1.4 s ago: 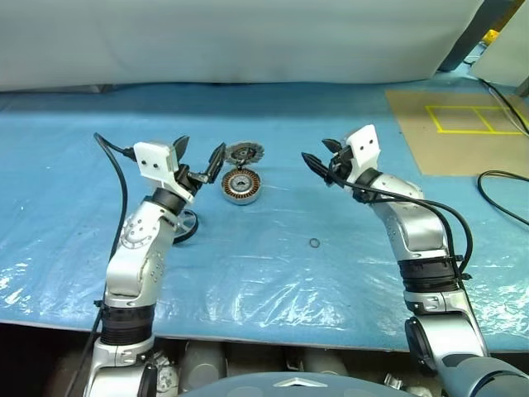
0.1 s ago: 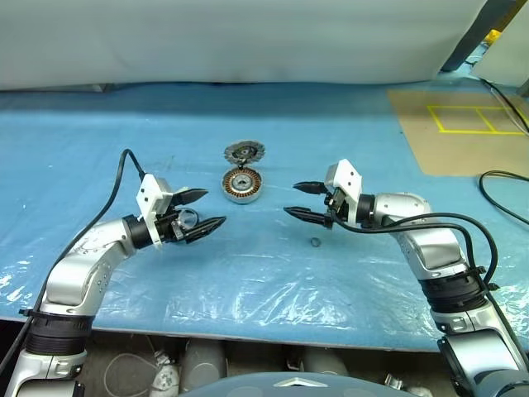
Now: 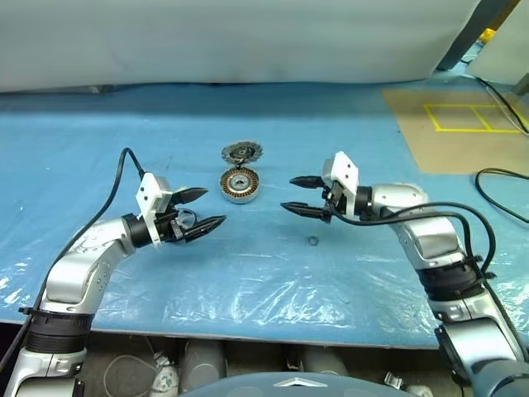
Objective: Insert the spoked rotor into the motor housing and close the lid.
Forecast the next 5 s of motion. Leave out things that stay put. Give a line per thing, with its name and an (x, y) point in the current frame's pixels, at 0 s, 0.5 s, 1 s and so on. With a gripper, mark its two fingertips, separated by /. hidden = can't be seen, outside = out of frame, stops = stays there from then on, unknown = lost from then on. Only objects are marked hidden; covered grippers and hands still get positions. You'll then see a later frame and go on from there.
motor housing with lid: (241, 174) (241, 173) (241, 172) (240, 172) (242, 176) (245, 181) (249, 198) (251, 218) (251, 225) stops
left gripper: (208, 190)/(226, 217) (205, 193)/(225, 219) (203, 195)/(223, 222) (202, 196)/(224, 222) (205, 197)/(226, 223) (206, 199)/(228, 226) (207, 199)/(227, 229) (211, 203)/(230, 234) (211, 206)/(230, 236) (213, 208)/(232, 238) (218, 209)/(236, 241)
right gripper: (289, 181)/(280, 204) (271, 180)/(266, 202) (252, 180)/(252, 200) (239, 179)/(243, 199) (241, 183)/(245, 203) (244, 188)/(248, 209) (249, 205)/(252, 226) (249, 227)/(251, 248) (245, 233)/(252, 269) (231, 233)/(238, 272) (250, 207)/(266, 242)

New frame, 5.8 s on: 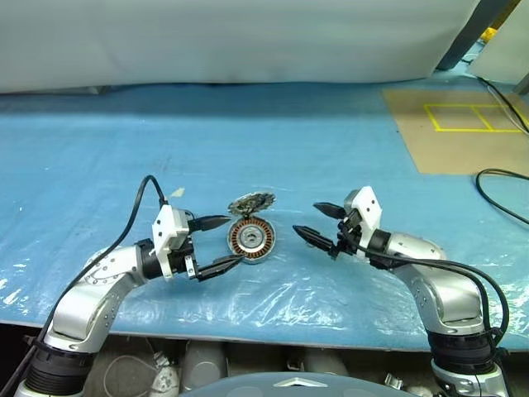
small dark ring: (312, 242) (312, 242) (312, 242) (312, 242) (312, 242) (312, 242) (312, 242) (312, 242) (310, 242) (313, 242) (322, 242)
right gripper: (313, 205)/(293, 227) (313, 224)/(295, 248) (306, 230)/(287, 254) (307, 228)/(283, 251) (330, 224)/(305, 243) (339, 227)/(317, 246) (329, 234)/(310, 258) (326, 232)/(308, 256) (313, 234)/(302, 249) (310, 236)/(304, 244) (319, 234)/(312, 243)

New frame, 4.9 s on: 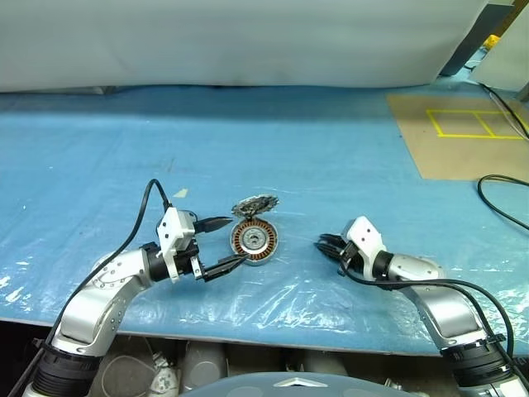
small dark ring: (322, 242) (322, 243) (322, 242) (321, 241) (320, 240) (298, 236) (270, 233) (254, 236) (250, 237) (249, 239) (252, 235)
left gripper: (234, 219)/(250, 255) (233, 221)/(249, 256) (233, 221)/(248, 257) (233, 221)/(248, 257) (232, 221)/(247, 257) (231, 225)/(246, 261) stops
right gripper: (319, 236)/(314, 243) (318, 227)/(306, 245) (319, 230)/(308, 244) (319, 232)/(312, 244) (320, 235)/(315, 243) (297, 230)/(294, 241) (269, 226)/(267, 238) (253, 230)/(252, 241) (249, 231)/(249, 243) (247, 233)/(247, 246) (249, 227)/(250, 240)

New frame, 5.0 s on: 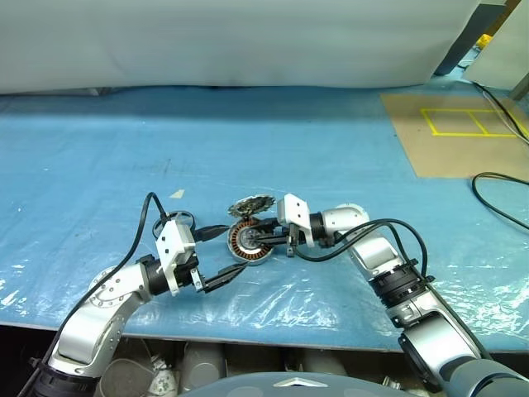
right gripper: (249, 227)/(250, 240) (249, 225)/(250, 243) (250, 224)/(250, 247) (249, 226)/(249, 239) (245, 233)/(245, 237) (244, 230)/(244, 234) (243, 227)/(243, 231) (242, 231)/(242, 236) stops

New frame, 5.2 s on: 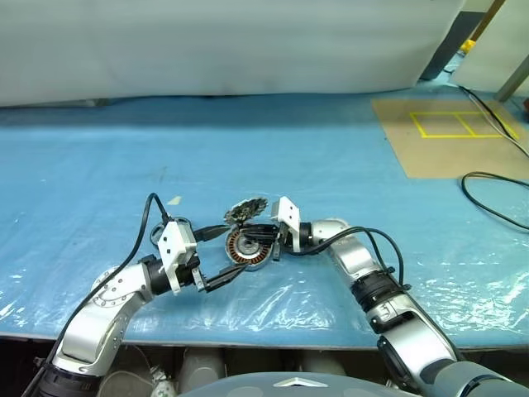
left gripper: (232, 227)/(250, 263) (231, 228)/(249, 264) (230, 232)/(249, 267) (230, 231)/(249, 267) (231, 231)/(249, 267) (231, 231)/(249, 268) (231, 232)/(250, 268) (231, 232)/(250, 267) (231, 233)/(251, 268) (232, 232)/(252, 267) (202, 222)/(222, 254)
right gripper: (239, 229)/(239, 233) (237, 230)/(237, 234) (235, 236)/(235, 240) (233, 239)/(233, 243) (236, 239)/(236, 244) (241, 239)/(241, 243) (246, 238)/(246, 243) (237, 224)/(237, 229) (236, 236)/(236, 240) (237, 233)/(237, 237) (259, 234)/(259, 238)

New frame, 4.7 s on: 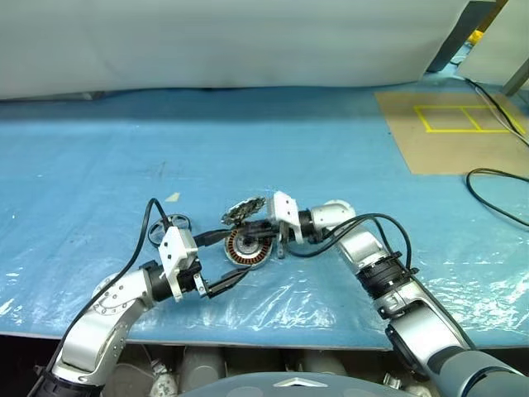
motor housing with lid: (247, 234) (247, 234) (251, 232) (255, 232) stops
small dark ring: (248, 241) (248, 241) (252, 240) (256, 239) stops
spoked rotor: (170, 231) (170, 231) (175, 227) (179, 225) (179, 225) (180, 224) (181, 228) (177, 230) (178, 232) (193, 241) (217, 256)
left gripper: (232, 231)/(252, 266) (181, 217)/(203, 246) (136, 179)/(147, 209) (178, 188)/(173, 216) (181, 210)/(174, 238) (183, 208)/(182, 232) (184, 213)/(183, 235) (180, 218)/(180, 238) (179, 220)/(179, 239) (194, 228)/(192, 249) (219, 242)/(212, 263)
right gripper: (237, 230)/(237, 234) (273, 237)/(273, 241) (277, 229)/(277, 233) (284, 232)/(284, 237) (288, 237)/(288, 241) (285, 241)/(285, 244) (283, 243)/(283, 246) (285, 245)/(285, 249) (283, 245)/(283, 249) (285, 239)/(285, 243) (291, 229)/(291, 233)

